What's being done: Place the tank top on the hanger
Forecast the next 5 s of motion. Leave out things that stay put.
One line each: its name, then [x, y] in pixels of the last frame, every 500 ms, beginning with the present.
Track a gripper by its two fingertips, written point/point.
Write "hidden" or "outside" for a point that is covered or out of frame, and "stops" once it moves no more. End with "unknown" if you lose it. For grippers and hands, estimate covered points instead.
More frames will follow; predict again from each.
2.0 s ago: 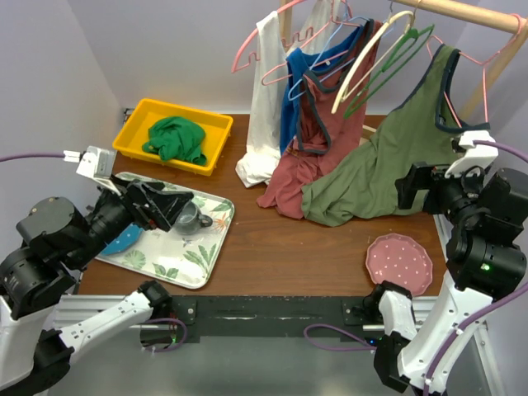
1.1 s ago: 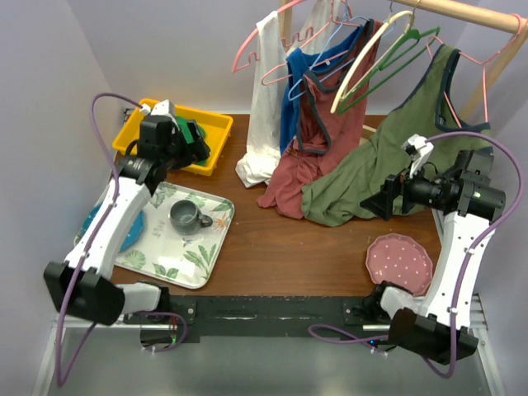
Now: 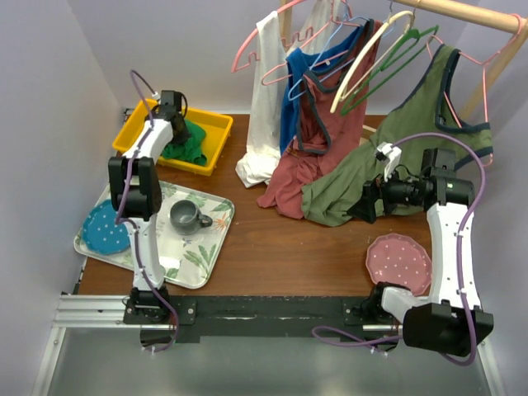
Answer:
bright green tank top: [177, 141] [181, 145] [186, 150] [246, 194] [318, 250] [309, 252] [309, 252] [306, 254] [301, 258] [297, 245] [291, 208]
robot's left gripper: [181, 142]/[181, 142] [164, 86]/[164, 86] [155, 43]/[155, 43] [275, 144]/[275, 144] [293, 231]/[293, 231] [237, 245]/[257, 250] [272, 215]/[293, 221] [299, 227]/[303, 229] [271, 249]/[271, 249] [268, 255]/[268, 255] [265, 230]/[265, 230]
robot's right gripper: [348, 211]/[364, 195] [359, 206]/[378, 181] [366, 198]/[389, 170] [364, 205]/[388, 177] [362, 218]/[382, 192] [351, 245]/[358, 217] [335, 237]/[342, 212] [331, 230]/[342, 209] [313, 237]/[317, 224] [298, 247]/[299, 236] [297, 213]/[297, 213]

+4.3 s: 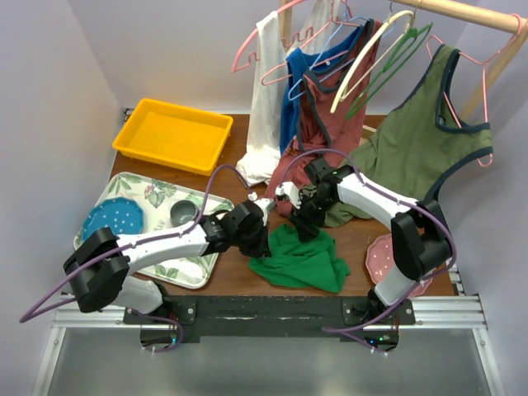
bright green tank top: [299, 260] [294, 223] [288, 186] [289, 212] [290, 242] [290, 246] [290, 248] [290, 248] [290, 248] [289, 247] [287, 239]
robot's left gripper: [269, 255]/[269, 255] [267, 252]/[267, 252] [273, 175]/[273, 175] [270, 215]/[270, 215] [254, 253]/[269, 259] [297, 222]/[309, 240] [323, 211]/[324, 233] [322, 218]/[322, 218] [310, 213]/[310, 213] [312, 205]/[312, 205] [311, 188]/[311, 188]
robot's right gripper: [301, 241]/[304, 228] [297, 236]/[297, 236] [309, 153]/[309, 152] [329, 209]/[329, 207] [342, 243]/[352, 223] [344, 218]/[357, 206] [350, 212]/[364, 201] [353, 225]/[362, 208] [335, 259]/[332, 238] [337, 256]/[335, 236] [338, 203]/[338, 203]

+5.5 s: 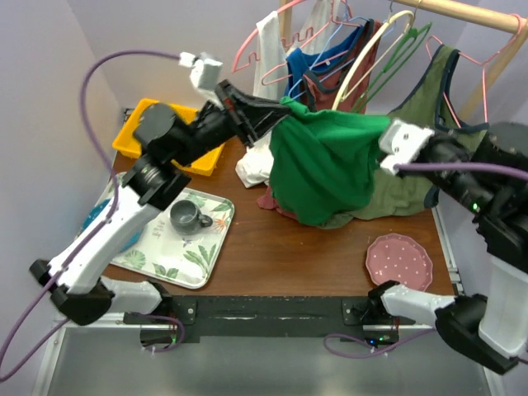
bright green tank top: [324, 161] [299, 243] [295, 247] stops
green hanger: [392, 66] [392, 66] [392, 66] [392, 66] [392, 66] [391, 66] [400, 66] [408, 60] [420, 58] [424, 81] [429, 117]
robot's left gripper: [290, 106]/[290, 106] [253, 251]/[256, 253] [242, 236]/[255, 246] [219, 217]/[234, 227] [202, 222]/[218, 228] [197, 224]/[215, 227] [193, 224]/[211, 227] [190, 225]/[206, 228] [189, 226]/[205, 229] [191, 223]/[207, 227] [202, 214]/[221, 223]
robot's right gripper: [392, 124]/[392, 123] [350, 255]/[349, 241] [349, 219]/[363, 185] [371, 109]/[410, 108] [362, 79]/[396, 88] [367, 78]/[396, 87] [391, 86]/[405, 91] [402, 87]/[403, 87] [414, 78]/[414, 79] [427, 100]/[428, 100] [438, 140]/[439, 140]

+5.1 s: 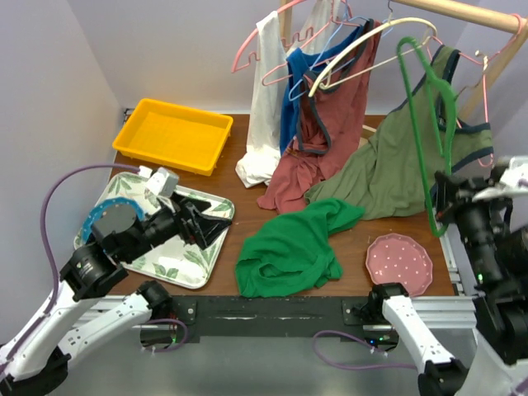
green hanger: [431, 128] [321, 210] [301, 231] [298, 236] [304, 236] [324, 233] [348, 232] [355, 233] [351, 233] [346, 234] [342, 234]
robot's left gripper: [211, 203]/[231, 219] [222, 190]/[238, 223] [247, 206]/[255, 241] [266, 221]/[266, 244] [278, 243]/[278, 243] [291, 236]/[291, 236] [259, 216]/[274, 235] [243, 259]/[259, 268] [257, 264]/[261, 266] [250, 243]/[250, 243] [248, 238]/[248, 238]
robot's right gripper: [440, 168]/[440, 168] [366, 228]/[366, 227] [343, 238]/[343, 238] [339, 238]/[339, 238] [330, 246]/[329, 228] [323, 235]/[323, 232] [346, 226]/[346, 226] [353, 227]/[353, 226] [349, 227]/[349, 227] [340, 230]/[340, 229] [338, 230]/[338, 230]

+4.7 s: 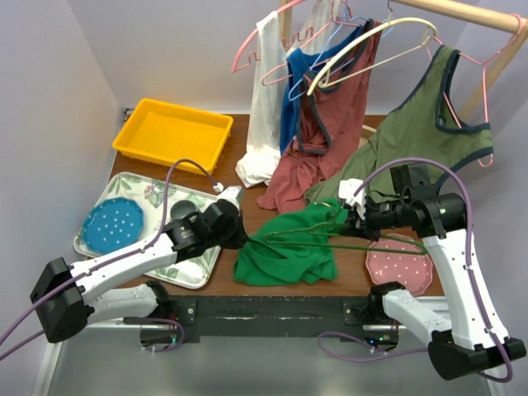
bright green tank top: [293, 246] [292, 245] [292, 243] [295, 232] [293, 229] [295, 235] [294, 237] [291, 240] [290, 240] [288, 239] [285, 238]
green hanger: [344, 234] [340, 234] [329, 232] [314, 212] [306, 208] [304, 223] [298, 229] [277, 232] [272, 226] [266, 221] [258, 215]
robot's left gripper: [247, 238]/[247, 238] [252, 233]/[252, 233] [263, 224]/[263, 224] [277, 196]/[277, 196] [255, 168]/[277, 190] [269, 195]/[271, 232] [295, 228]/[295, 228] [260, 234]/[260, 234] [262, 223]/[262, 224] [253, 220]/[253, 221] [243, 217]/[244, 217]
robot's right gripper: [340, 230]/[340, 230] [336, 230]/[336, 230] [323, 227]/[323, 226] [309, 206]/[310, 205] [306, 199]/[306, 199] [310, 221]/[310, 221] [312, 227]/[312, 226] [320, 210]/[330, 186] [313, 236]/[320, 213] [313, 258]/[314, 234] [306, 266]/[303, 243]

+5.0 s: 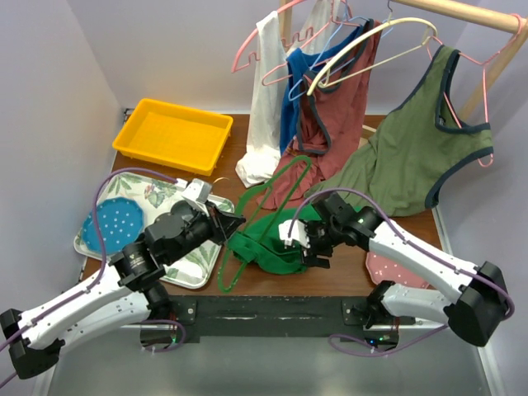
bright green tank top: [285, 238] [284, 239] [284, 239] [284, 239] [284, 239] [284, 239] [286, 237] [292, 233] [298, 228] [304, 222] [302, 227]
green hanger: [257, 215] [255, 220] [253, 221] [252, 222] [252, 222] [253, 224] [254, 228] [261, 234] [268, 234] [272, 227] [275, 224]
robot's left gripper: [243, 217]/[244, 217] [241, 223]/[241, 223] [238, 223]/[238, 223] [239, 224]/[239, 224] [239, 224]/[239, 224] [239, 225]/[240, 225] [236, 230]/[236, 231] [243, 238]/[244, 238] [249, 236]/[250, 237] [256, 233]/[256, 233] [264, 224]/[264, 224]
robot's right gripper: [306, 266]/[303, 243] [291, 258]/[290, 244] [287, 246]/[287, 228] [292, 258]/[290, 251] [293, 256]/[292, 247] [297, 260]/[297, 257] [313, 226]/[313, 225] [334, 201]/[334, 201] [340, 182]/[340, 182] [337, 174]/[337, 174] [332, 178]/[339, 167]

